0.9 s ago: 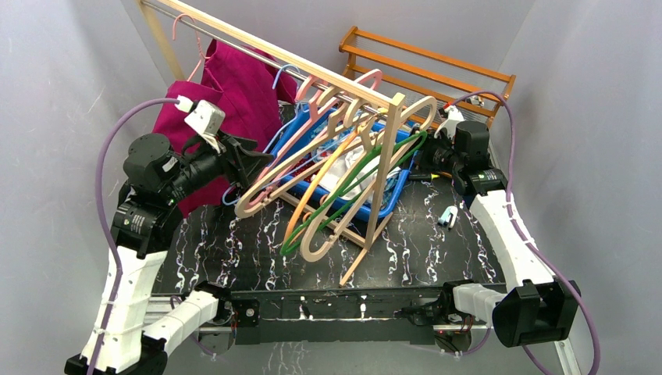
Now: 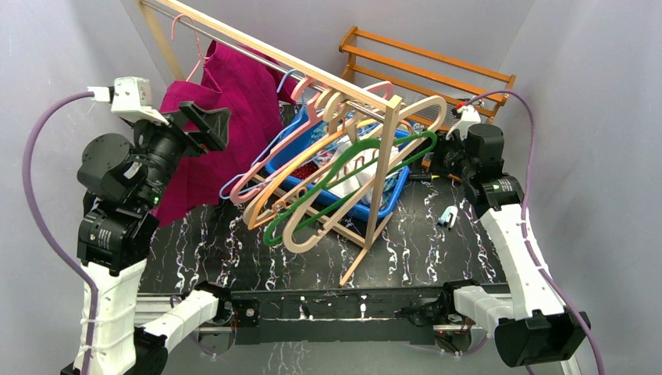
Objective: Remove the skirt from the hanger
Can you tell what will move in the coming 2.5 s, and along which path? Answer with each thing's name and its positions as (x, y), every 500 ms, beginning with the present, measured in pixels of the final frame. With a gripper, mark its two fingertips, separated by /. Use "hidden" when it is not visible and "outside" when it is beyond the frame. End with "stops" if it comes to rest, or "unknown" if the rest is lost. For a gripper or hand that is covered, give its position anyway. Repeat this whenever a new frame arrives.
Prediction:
green hanger: (350, 181) (395, 176) (411, 169) (335, 180) (327, 186) (322, 194)
beige hanger: (364, 175) (408, 168) (426, 161) (354, 174) (345, 177) (344, 179)
beige hanger: (316, 169) (320, 163) (315, 159) (313, 155) (319, 169) (316, 173)
orange hanger: (316, 177) (327, 167) (327, 161) (305, 159) (310, 177) (300, 186)
pink plastic hanger: (304, 145) (301, 152) (304, 155) (299, 149) (293, 158) (296, 161)
light blue wire hanger: (283, 147) (281, 146) (279, 145) (282, 145) (275, 157) (279, 162)
robot's left gripper: (188, 111)/(226, 108) (152, 104)/(196, 105) (139, 107)/(184, 110) (171, 112)/(211, 114) (175, 104)/(215, 106) (138, 96)/(182, 98)
robot's right gripper: (402, 155)/(429, 156) (457, 132)/(496, 137) (478, 135)/(518, 144) (416, 146)/(443, 154) (447, 125)/(481, 135) (523, 121)/(572, 130)

